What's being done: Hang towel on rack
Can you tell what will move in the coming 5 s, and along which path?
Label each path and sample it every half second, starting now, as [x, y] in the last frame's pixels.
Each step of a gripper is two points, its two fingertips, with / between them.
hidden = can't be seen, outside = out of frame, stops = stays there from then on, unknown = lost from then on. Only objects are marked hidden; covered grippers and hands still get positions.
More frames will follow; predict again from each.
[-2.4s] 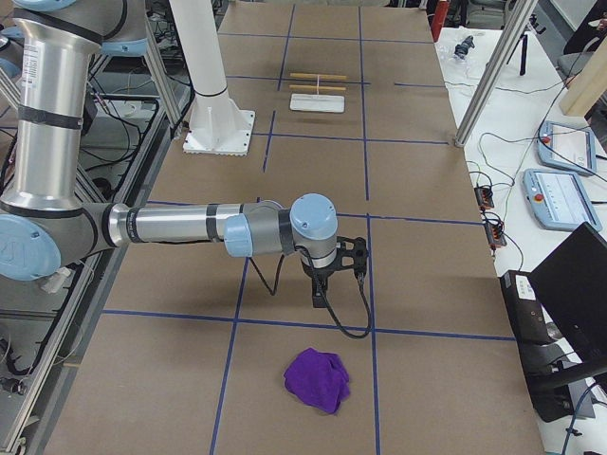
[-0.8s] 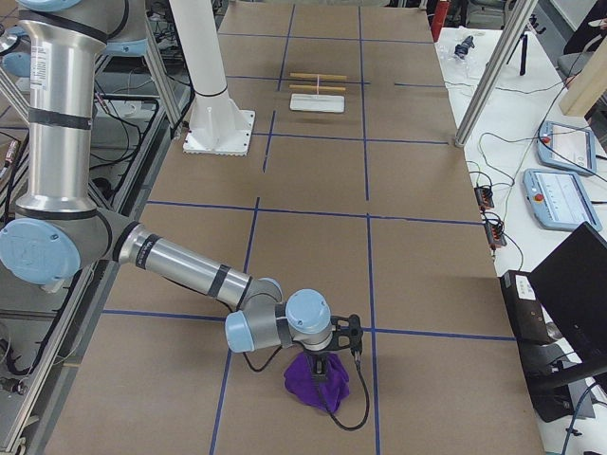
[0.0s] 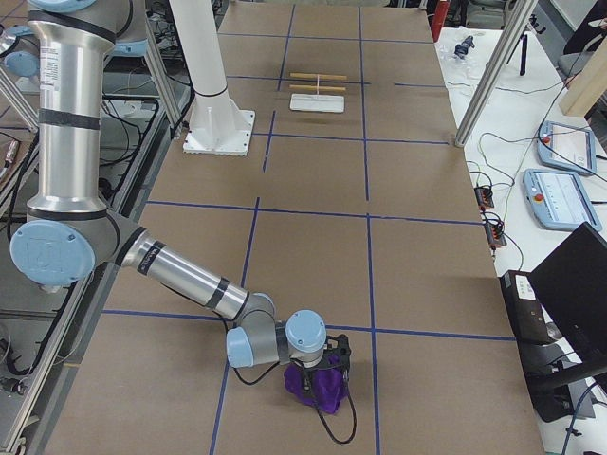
purple towel: [318, 379] [328, 370] [337, 361] [354, 340] [393, 275] [390, 211] [377, 147] [364, 99] [353, 84] [347, 78] [344, 76]
robot's left gripper: outside outside outside outside outside outside/[360, 4] [370, 14]/[368, 17] [368, 34]/[370, 31] [354, 57]/[359, 48] [353, 66]/[358, 55] [351, 69]/[355, 60]
robot's right gripper: [308, 354]/[308, 387] [307, 359]/[308, 384] [312, 364]/[312, 371] [343, 332]/[344, 339] [384, 267]/[386, 272] [390, 185]/[391, 190] [373, 123]/[373, 128] [348, 87]/[348, 92] [338, 73]/[338, 77] [333, 68]/[333, 73] [330, 66]/[330, 71]

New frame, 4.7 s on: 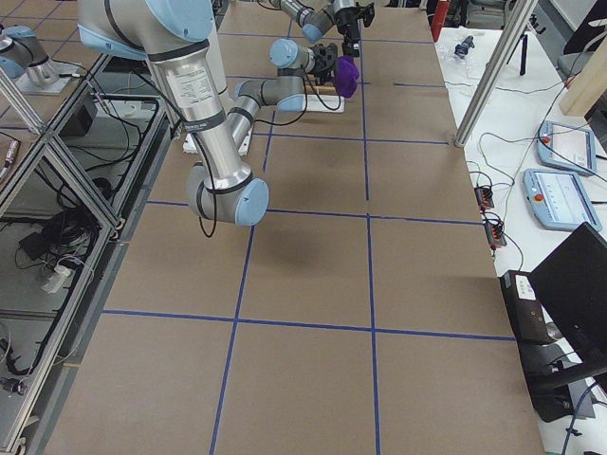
purple towel: [344, 76] [344, 76] [344, 77] [343, 77] [342, 78] [341, 80] [352, 78] [337, 79] [329, 79] [325, 78] [322, 77]
robot's left gripper: [352, 68]/[357, 57] [350, 69]/[354, 60] [348, 66]/[348, 65] [347, 65]/[347, 65] [347, 65]/[347, 65] [348, 59]/[348, 59] [358, 54]/[358, 54] [345, 59]/[345, 59] [335, 59]/[335, 59] [327, 61]/[327, 61] [331, 47]/[331, 47]
robot's right gripper: [331, 67]/[331, 71] [330, 66]/[330, 71] [330, 67]/[330, 71] [329, 66]/[330, 75] [320, 63]/[321, 88] [335, 89]/[335, 114] [353, 121]/[354, 144] [354, 152]/[357, 174] [351, 182]/[356, 206] [350, 191]/[355, 215] [351, 192]/[356, 216]

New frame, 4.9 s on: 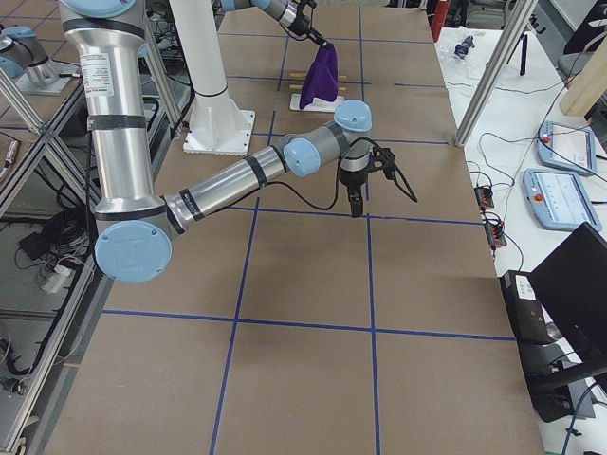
robot's left gripper: [330, 49]/[330, 49] [333, 44]/[333, 45] [333, 49]/[334, 50] [332, 41]/[336, 51] [330, 40]/[332, 53] [335, 37]/[333, 51] [356, 15]/[351, 27] outside/[358, 3] outside outside/[340, 0] outside/[339, 2]
robot's right gripper: [351, 192]/[356, 216] [351, 191]/[356, 215] [352, 188]/[356, 213] [354, 189]/[358, 214] [354, 197]/[357, 223] [345, 233]/[351, 260] [335, 279]/[339, 311] [335, 286]/[337, 320] stops

